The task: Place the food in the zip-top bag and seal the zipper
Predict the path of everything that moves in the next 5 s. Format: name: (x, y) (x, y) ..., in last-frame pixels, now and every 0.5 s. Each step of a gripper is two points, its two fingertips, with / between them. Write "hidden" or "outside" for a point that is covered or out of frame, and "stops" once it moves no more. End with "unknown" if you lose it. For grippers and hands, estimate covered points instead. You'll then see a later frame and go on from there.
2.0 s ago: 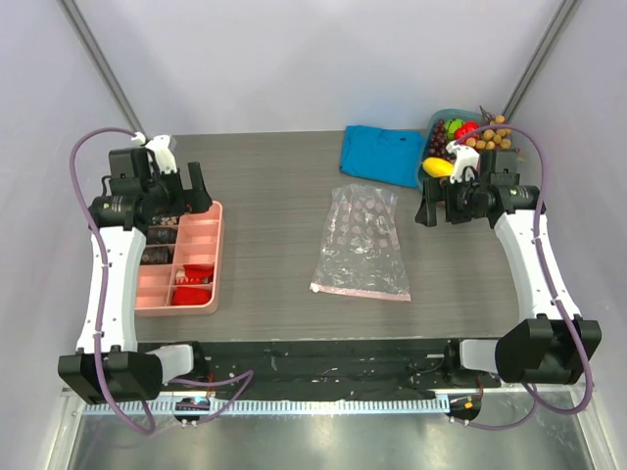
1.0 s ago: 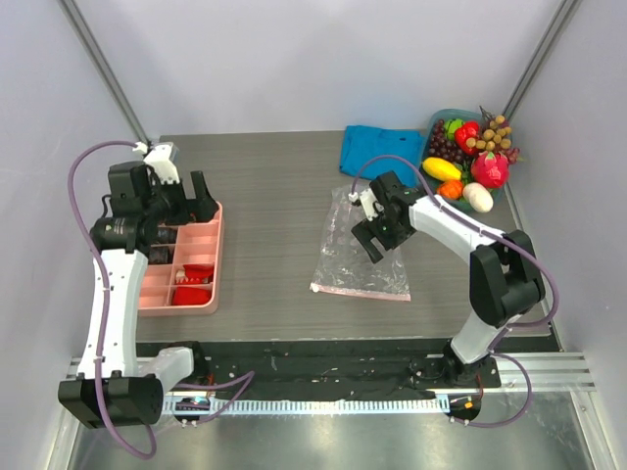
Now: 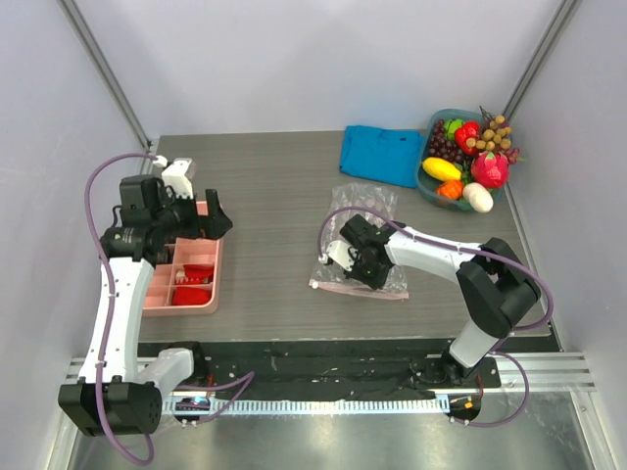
clear zip-top bag with pink dots: (360, 243) (339, 218) (306, 171) (296, 188) (298, 186) (303, 188) (301, 188) (293, 186) (293, 211) (307, 220) (311, 213)
robot's left gripper: (199, 219)/(231, 222) (209, 227)/(238, 225) (203, 184)/(231, 179) (237, 194)/(263, 194) (287, 176)/(304, 180) (287, 178)/(295, 180) (304, 174)/(319, 178) (289, 181)/(290, 182) (309, 209)/(310, 210) (310, 207)/(310, 207) (316, 200)/(316, 200)
robot's right gripper: (374, 287)/(374, 286) (348, 244)/(348, 244) (301, 179)/(301, 179) (311, 205)/(311, 205) (314, 198)/(314, 198) (331, 199)/(331, 199) (323, 202)/(323, 202) (312, 200)/(312, 200) (352, 219)/(352, 219) (374, 227)/(374, 227) (369, 211)/(393, 210)

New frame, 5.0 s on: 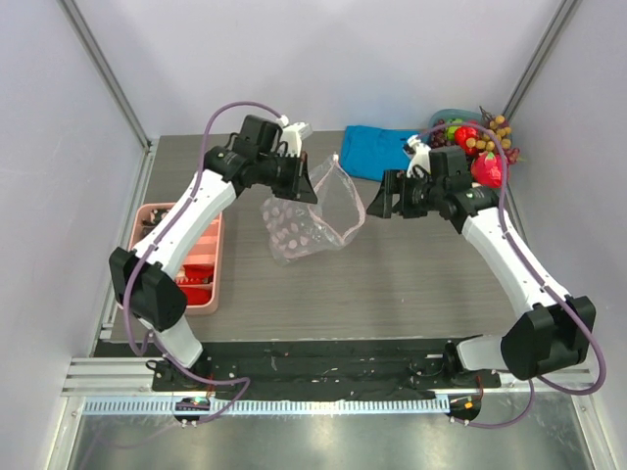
clear zip-top bag with pink dots: (312, 212) (302, 212) (300, 211) (300, 211) (300, 211) (300, 211) (301, 210) (302, 209) (316, 209) (322, 213) (332, 214)
white radish with green leaves: hidden (477, 196) (477, 196) (478, 197) (469, 188) (453, 170) (412, 184) (370, 208) (354, 211) (342, 208) (330, 240)
robot's left gripper: (316, 200)/(316, 200) (323, 199)/(324, 199) (326, 197)/(326, 197) (327, 195)/(327, 195) (327, 195)/(327, 195) (327, 196)/(327, 196) (327, 196)/(327, 196) (330, 194)/(330, 194) (342, 199)/(343, 199) (355, 190)/(355, 190) (349, 186)/(349, 186)
robot's right gripper: (369, 211)/(393, 210) (430, 178)/(461, 176) (461, 196)/(494, 197) (465, 195)/(497, 198) (465, 200)/(484, 202) (455, 177)/(472, 180) (380, 205)/(390, 197) (371, 225)/(382, 219) (350, 205)/(363, 206) (341, 211)/(361, 214) (371, 199)/(398, 193)

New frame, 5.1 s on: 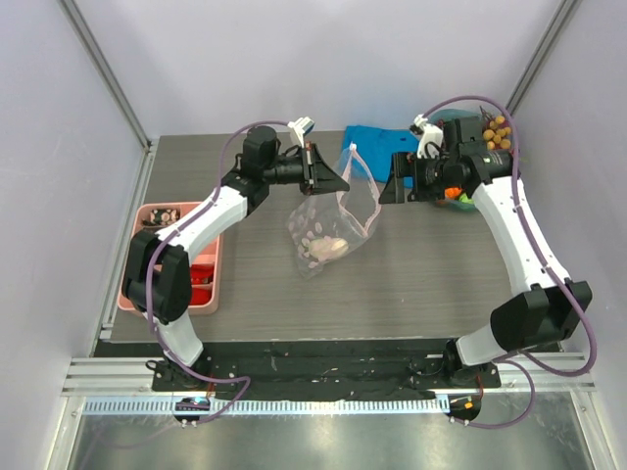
clear zip-top bag with pink dots: (334, 214) (334, 216) (343, 207) (343, 208) (344, 207) (345, 207) (345, 207) (345, 207) (345, 207) (342, 207) (335, 210)
red dragon fruit: hidden hidden hidden (490, 169) (490, 170) (489, 172) (486, 175) (475, 180) (452, 173) (426, 170) (396, 211)
robot's left gripper: (348, 186)/(349, 186) (340, 194)/(340, 194) stops
robot's right gripper: (379, 201)/(406, 199) (377, 201)/(377, 201) (413, 170)/(439, 171) (493, 168)/(528, 171) (480, 167)/(514, 165) (473, 170)/(505, 168) (471, 175)/(499, 175) (464, 177)/(491, 180) (446, 170)/(467, 173) (411, 183)/(428, 169) (385, 225)/(402, 214)

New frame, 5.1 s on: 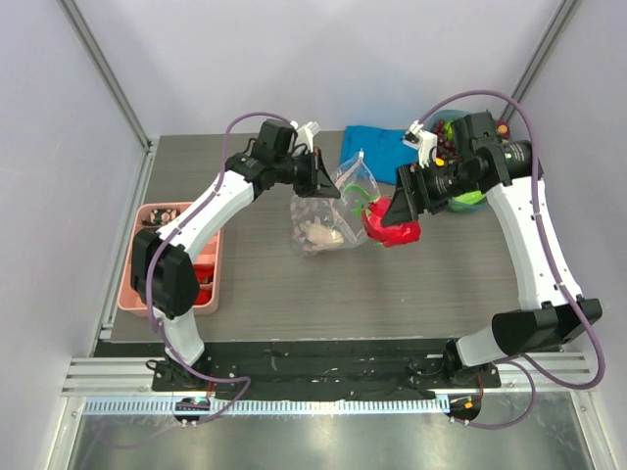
clear zip-top bag with pink dots: (333, 211) (325, 211) (329, 206) (340, 199) (313, 226) (310, 229) (315, 226) (308, 229) (303, 228) (317, 215) (322, 206)
white radish with green leaves: (322, 235) (312, 235) (313, 225) (322, 215) (299, 245) (300, 246) (309, 244) (297, 249) (283, 249) (301, 228) (308, 211)
red dragon fruit: (389, 220) (381, 220) (372, 217) (373, 210) (358, 219) (360, 217) (367, 210) (359, 215) (353, 222) (360, 221) (357, 218)
robot's left gripper: (338, 194)/(339, 194) (348, 199)/(348, 199) (354, 200)/(354, 200) (357, 191)/(357, 191) (366, 198)/(366, 197) (365, 187)/(365, 187) (368, 178)/(368, 177) (370, 174)/(370, 174) (371, 176)/(371, 176) (366, 174)/(366, 174) (365, 181)/(365, 181)
robot's right gripper: (384, 222)/(402, 214) (375, 221)/(393, 219) (370, 216)/(385, 213) (365, 202)/(384, 205) (388, 178)/(389, 178) (398, 201)/(414, 203) (401, 212)/(408, 220) (392, 206)/(395, 214) (363, 211)/(364, 215) (368, 211)/(368, 211) (372, 206)/(378, 209)

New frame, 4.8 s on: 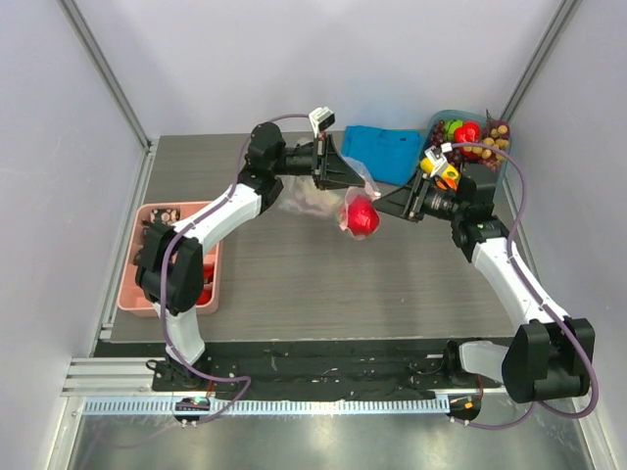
clear zip-top bag with pink dots: (331, 196) (313, 217) (318, 219) (322, 237) (361, 226) (351, 254) (340, 257) (329, 261) (332, 261) (358, 244) (346, 247)
white radish with green leaves: (316, 196) (300, 228) (307, 229) (320, 255) (382, 248) (375, 271) (362, 283) (340, 292) (342, 293) (393, 267) (373, 277)
red dragon fruit: (360, 214) (355, 220) (360, 217) (359, 223) (359, 230) (341, 255) (326, 266) (315, 261) (320, 260) (351, 246) (346, 258)
robot's left gripper: (364, 181)/(364, 181) (365, 181)/(365, 181) (368, 183)/(368, 182) (367, 182)/(367, 182) (340, 204)/(341, 204) (312, 228)/(312, 229) (323, 225)/(323, 225) (325, 227)/(325, 227) (330, 224)/(330, 224) (323, 236)/(323, 236) (321, 224)/(321, 224)
robot's right gripper: (372, 205)/(376, 207) (376, 209)/(387, 213) (372, 203)/(382, 206) (377, 210)/(377, 210) (377, 212)/(377, 212) (376, 210)/(376, 210) (377, 197)/(377, 198) (355, 227)/(373, 221) (354, 225)/(354, 225) (355, 196)/(355, 196) (352, 194)/(352, 194)

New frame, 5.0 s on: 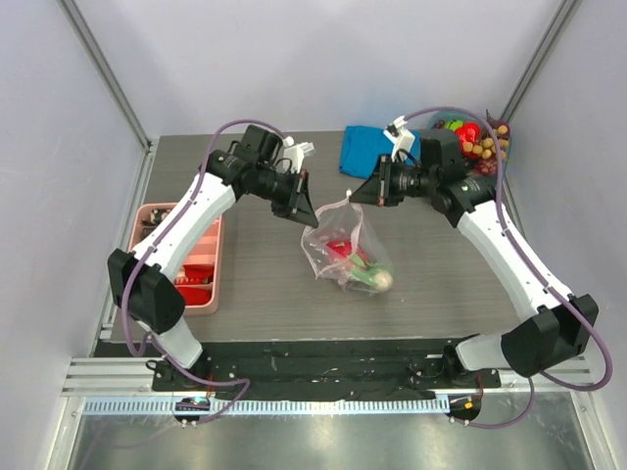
clear zip-top bag with pink dots: (346, 248) (338, 233) (341, 232) (345, 229) stops
white radish with green leaves: (373, 278) (350, 251) (356, 249) (363, 243) stops
red dragon fruit: (347, 258) (321, 258) (327, 260) (330, 255) stops
small orange pumpkin: hidden (443, 187) (443, 187) (443, 187) (440, 187) (440, 187) (428, 153) (377, 197) (353, 225) stops
robot's left gripper: (318, 225)/(319, 225) (339, 212)/(339, 212) (343, 206)/(343, 206) (341, 208)/(341, 208) (337, 206)/(337, 206) stops
robot's right gripper: (352, 198)/(352, 198) (348, 175)/(358, 174) (427, 146)/(452, 147) (435, 189)/(461, 193) (429, 185)/(456, 194) (432, 185)/(451, 192) (423, 149)/(442, 154) (349, 196)/(362, 179) (369, 187)/(393, 167) (424, 190)/(448, 177) (422, 179)/(445, 164)

